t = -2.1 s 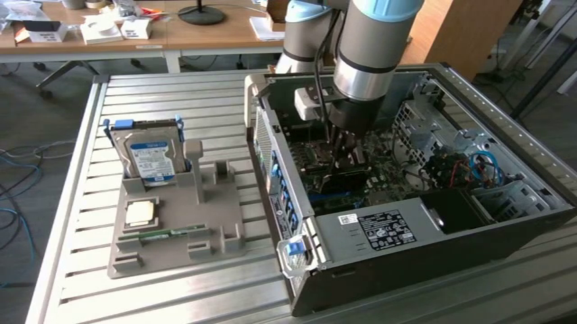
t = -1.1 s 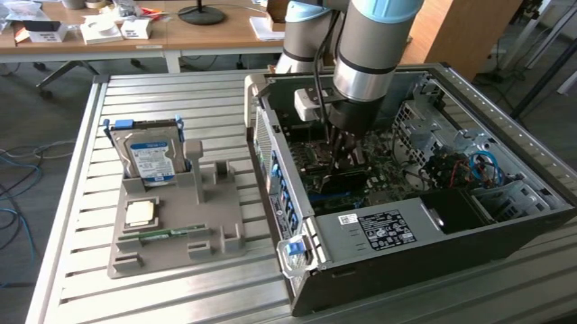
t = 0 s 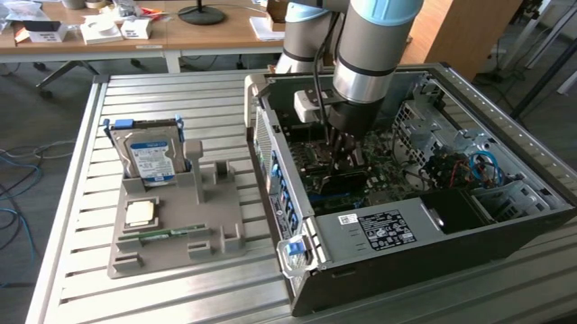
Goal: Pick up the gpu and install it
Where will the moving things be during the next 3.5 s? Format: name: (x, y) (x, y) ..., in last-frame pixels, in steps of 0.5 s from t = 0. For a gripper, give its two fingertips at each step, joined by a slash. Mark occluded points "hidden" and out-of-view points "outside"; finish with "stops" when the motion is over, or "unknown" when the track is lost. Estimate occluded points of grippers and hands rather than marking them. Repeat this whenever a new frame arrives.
gripper: (336, 170)/(336, 171) (336, 171)/(336, 172) (335, 171)/(336, 172) (336, 171)/(336, 171) (337, 167)/(337, 167) (339, 161)/(339, 161) (341, 155)/(341, 155) (343, 148)/(343, 149)

